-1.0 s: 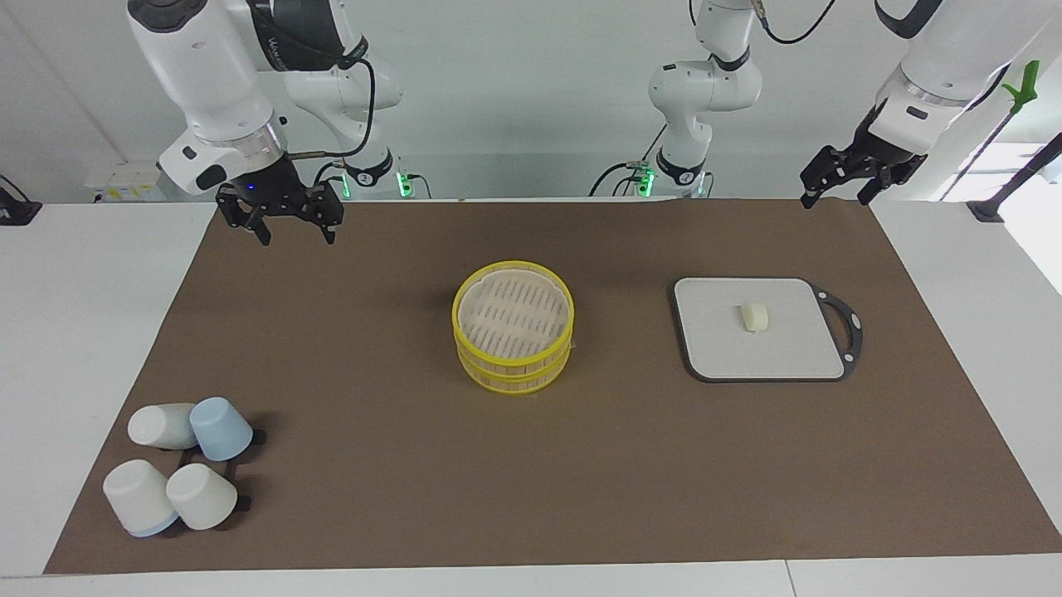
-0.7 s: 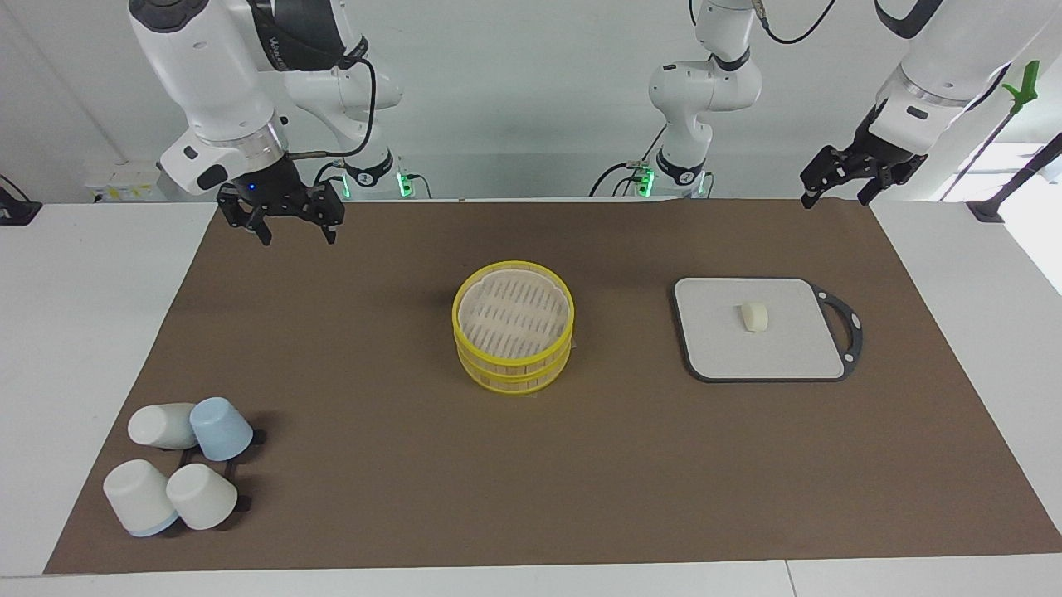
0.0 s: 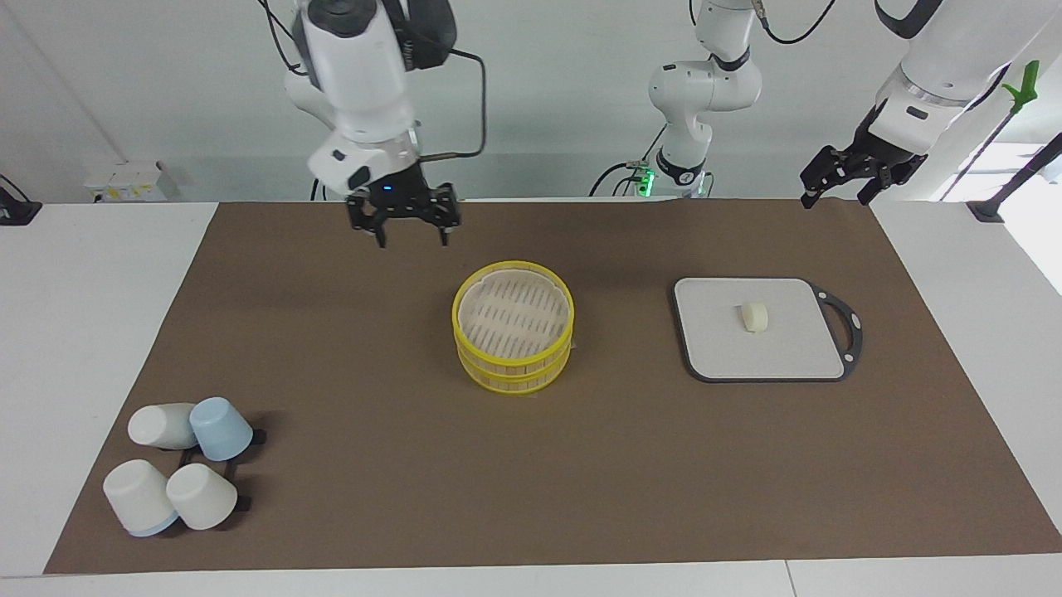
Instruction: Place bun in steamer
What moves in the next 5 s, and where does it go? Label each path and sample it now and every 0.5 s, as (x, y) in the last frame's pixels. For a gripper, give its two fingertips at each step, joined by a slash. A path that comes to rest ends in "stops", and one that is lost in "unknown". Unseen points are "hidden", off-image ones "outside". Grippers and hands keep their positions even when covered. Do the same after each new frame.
yellow-rimmed steamer lid: (513, 315) (513, 315) (513, 315) (513, 315) (484, 312) (333, 285) (272, 281) (299, 286) (357, 296) (446, 302) (508, 311)
small white bun: (753, 315) (753, 315) (753, 315) (755, 317) (757, 320) (694, 321) (581, 325) (531, 334) (527, 335) hidden hidden
robot's left gripper: (809, 204)/(862, 200) (776, 253)/(823, 250) (737, 298)/(778, 296) (739, 315)/(775, 313) (749, 320)/(764, 319) (718, 321)/(732, 317) (544, 318)/(559, 313) (519, 341)/(535, 335) (537, 322)/(576, 304) (731, 256)/(774, 243) (793, 225)/(845, 220)
robot's right gripper: (383, 244)/(440, 242) (537, 303)/(587, 304) (551, 319)/(591, 319) (564, 316)/(580, 316) (547, 314)/(551, 314) (391, 276)/(395, 276) (349, 272)/(353, 272) (350, 270)/(354, 270) (397, 283)/(401, 283) (544, 282)/(548, 282) (566, 311)/(569, 310)

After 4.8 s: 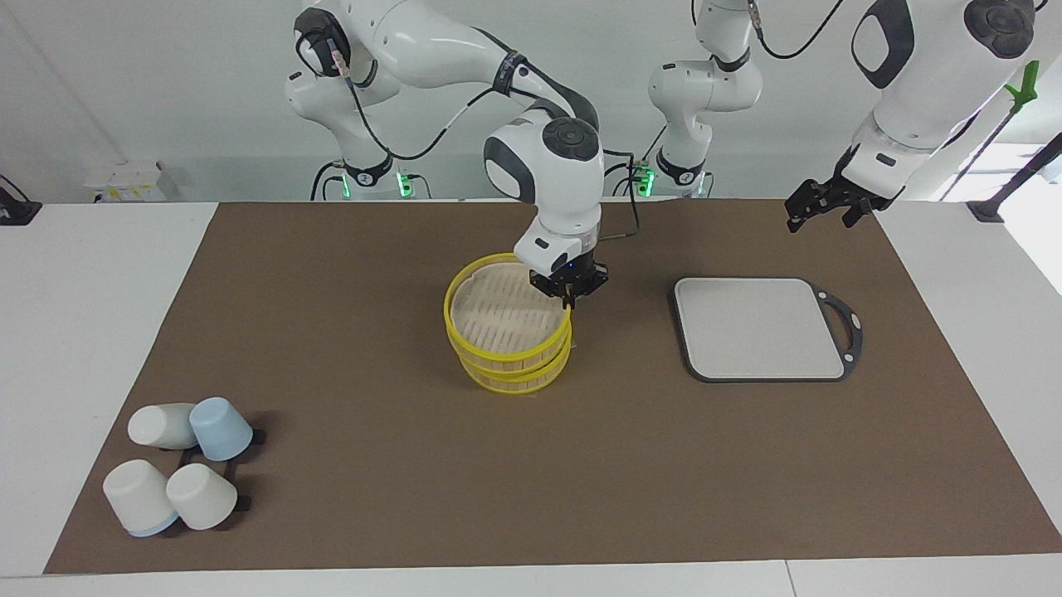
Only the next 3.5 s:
robot's right gripper: (566, 306)/(570, 306) (568, 312)/(572, 312) (568, 310)/(571, 310) (569, 317)/(573, 317) (551, 316)/(587, 314) (435, 272)/(491, 278) (270, 198)/(332, 204) (267, 214)/(327, 217)

